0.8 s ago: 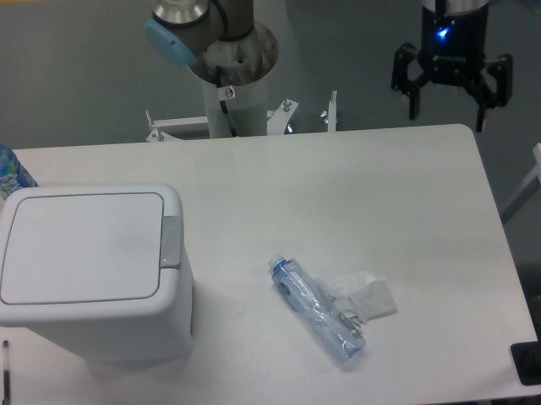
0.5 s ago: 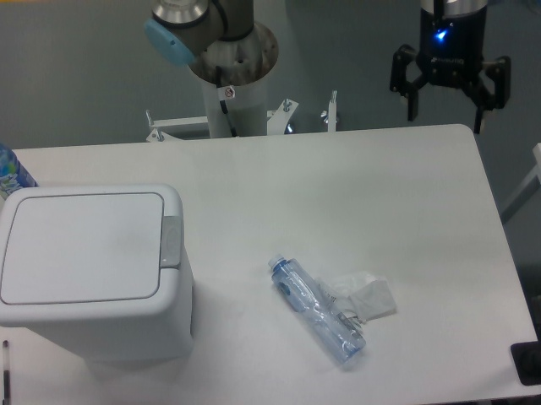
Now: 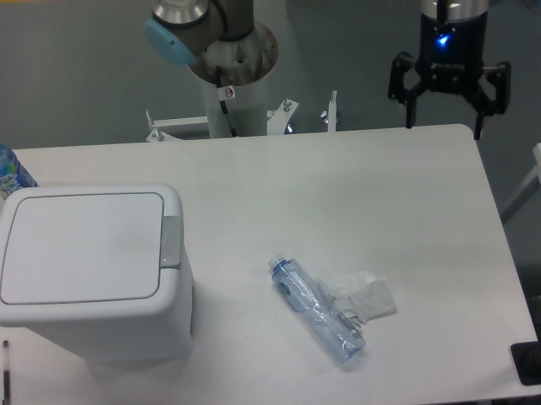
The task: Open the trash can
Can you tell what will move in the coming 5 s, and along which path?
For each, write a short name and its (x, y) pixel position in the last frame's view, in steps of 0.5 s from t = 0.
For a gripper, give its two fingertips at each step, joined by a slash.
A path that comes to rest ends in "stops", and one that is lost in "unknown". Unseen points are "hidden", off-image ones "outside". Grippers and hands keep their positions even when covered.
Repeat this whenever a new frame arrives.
gripper: (471, 137)/(410, 125) (474, 148)/(407, 143) (471, 151)/(404, 146) (435, 182)/(368, 180) (398, 204)/(334, 203) (377, 212)/(313, 211) (351, 220)/(287, 216) (306, 234)/(242, 228) (265, 254)/(200, 250) (244, 255)/(179, 250) (239, 258)/(174, 253)

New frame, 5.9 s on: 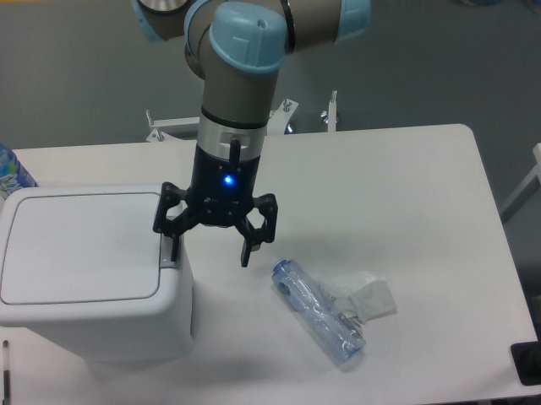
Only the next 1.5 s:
white trash can lid: (83, 247) (64, 230) (12, 224) (8, 231)
gripper: (241, 264)/(176, 258) (241, 264)/(177, 259) (242, 264)/(176, 259) (343, 239)/(270, 246)

